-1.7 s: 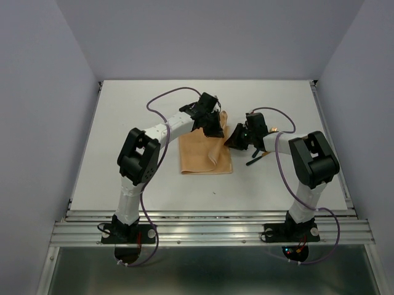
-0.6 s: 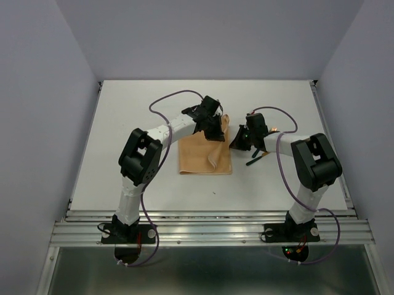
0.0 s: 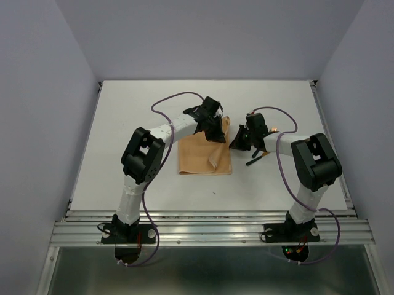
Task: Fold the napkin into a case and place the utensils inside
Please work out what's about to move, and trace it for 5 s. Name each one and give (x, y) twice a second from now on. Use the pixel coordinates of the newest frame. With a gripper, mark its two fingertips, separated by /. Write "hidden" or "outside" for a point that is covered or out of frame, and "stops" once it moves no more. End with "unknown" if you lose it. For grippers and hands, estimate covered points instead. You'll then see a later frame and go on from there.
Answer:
orange cloth napkin: (205, 149) (206, 149) (206, 149) (206, 149) (206, 149) (206, 149) (206, 151) (207, 152) (208, 154) (211, 156) (209, 157)
robot's left gripper: (225, 142)/(225, 142) (225, 144)/(227, 143) (223, 139)/(230, 137) (194, 138)/(199, 136) (174, 155)/(184, 152) (173, 166)/(180, 163) (175, 166)/(182, 163) (178, 169)/(182, 167) (181, 170)/(181, 170) stops
robot's right gripper: (230, 146)/(230, 146) (230, 146)/(230, 146) (234, 146)/(234, 146) (238, 145)/(243, 146) (231, 160)/(238, 162) (234, 161)/(234, 161) (232, 161)/(232, 161) (232, 163)/(232, 163) (231, 162)/(231, 162) (234, 180)/(234, 180) (229, 179)/(235, 180)

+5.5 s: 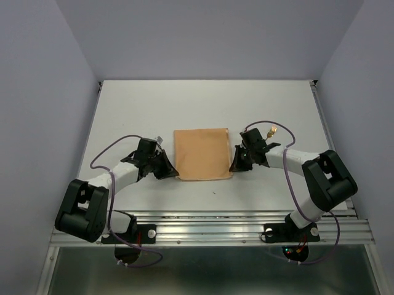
orange cloth napkin: (203, 154) (201, 154) (201, 154) (203, 154) (204, 154) (207, 153) (209, 152) stops
robot's left gripper: (178, 173)/(178, 173) (171, 155)/(177, 152) (179, 133)/(179, 133) (181, 133)/(181, 133) (180, 133)/(180, 133) (181, 134)/(181, 134) (181, 133)/(181, 133) (181, 133)/(181, 133) (182, 134)/(182, 134) (191, 166)/(191, 166) (190, 167)/(190, 167)
robot's right gripper: (232, 169)/(232, 169) (233, 154)/(240, 154) (214, 129)/(214, 129) (210, 130)/(210, 130) (223, 131)/(223, 131) (230, 128)/(230, 128) (231, 125)/(231, 125) (235, 128)/(235, 128) (236, 126)/(236, 126) (238, 155)/(238, 155) (237, 161)/(237, 161)

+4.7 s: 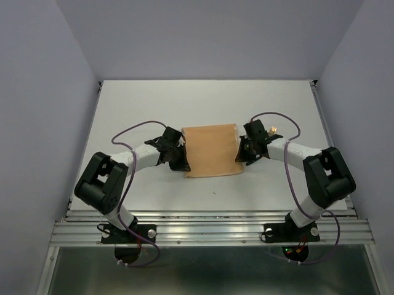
robot's left gripper: (190, 169)/(190, 169) (190, 167)/(190, 167) (188, 174)/(188, 174) (187, 155)/(187, 155) (176, 147)/(176, 147) (176, 148)/(177, 147) (177, 147)/(178, 147) (177, 148)/(178, 148) (178, 148)/(179, 148) (177, 149)/(178, 149) (174, 149)/(174, 148)
robot's right gripper: (236, 160)/(236, 160) (237, 159)/(237, 159) (242, 168)/(242, 168) (239, 158)/(246, 160) (239, 171)/(244, 173) (238, 171)/(241, 172) (237, 171)/(242, 173) (239, 172)/(239, 172) (236, 164)/(236, 164) (220, 149)/(220, 149) (204, 140)/(204, 140)

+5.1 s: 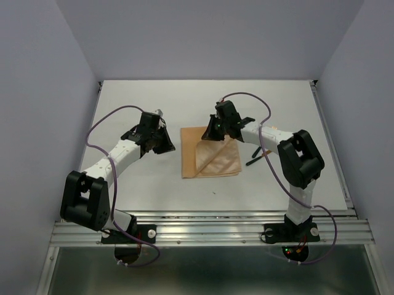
robot's left gripper: (173, 149)/(174, 148) (173, 149)/(174, 149) (172, 149)/(173, 148) (172, 149)/(173, 148) (172, 149)/(173, 149) (172, 149)/(172, 149) (172, 149)/(173, 149) (179, 151)/(179, 151) (196, 163)/(197, 163) (194, 167)/(194, 167) (191, 167)/(191, 167)
robot's right gripper: (202, 138)/(202, 138) (194, 132)/(194, 132) (188, 132)/(188, 132) (189, 131)/(189, 131) (190, 132)/(190, 132) (188, 129)/(188, 129) (186, 129)/(191, 130) (202, 125)/(204, 125) (217, 133)/(219, 133) (218, 131)/(219, 132) (220, 128)/(222, 129)

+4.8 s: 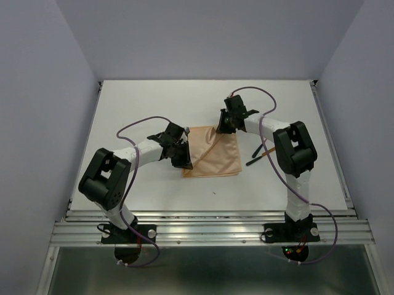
robot's left gripper: (192, 168)/(192, 168) (190, 166)/(190, 166) (191, 163)/(191, 163) (189, 144)/(189, 144) (180, 141)/(181, 141) (176, 134)/(181, 132) (180, 135)/(182, 134) (183, 133)/(183, 133) (184, 129)/(184, 129) stops
robot's right gripper: (219, 130)/(220, 131) (223, 127)/(224, 127) (225, 126)/(227, 126) (226, 123)/(227, 124) (226, 122)/(228, 122) (227, 117)/(231, 118) (228, 119)/(232, 120) (228, 119)/(232, 120) (225, 120)/(229, 121) (222, 125)/(225, 125) (216, 123)/(219, 123)

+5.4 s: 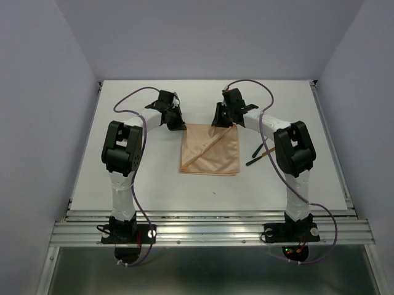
robot's left gripper: (186, 128)/(186, 128) (187, 127)/(187, 127) (182, 126)/(187, 124) (184, 134)/(188, 134) (187, 156)/(190, 155) stops
robot's right gripper: (213, 125)/(215, 125) (216, 125)/(218, 125) (218, 124)/(221, 124) (220, 119)/(223, 120) (230, 122)/(233, 123) (235, 128)/(237, 128) (232, 128)/(236, 129) (232, 125)/(236, 126) (232, 122)/(239, 123) (229, 118)/(236, 114) (227, 129)/(234, 125)

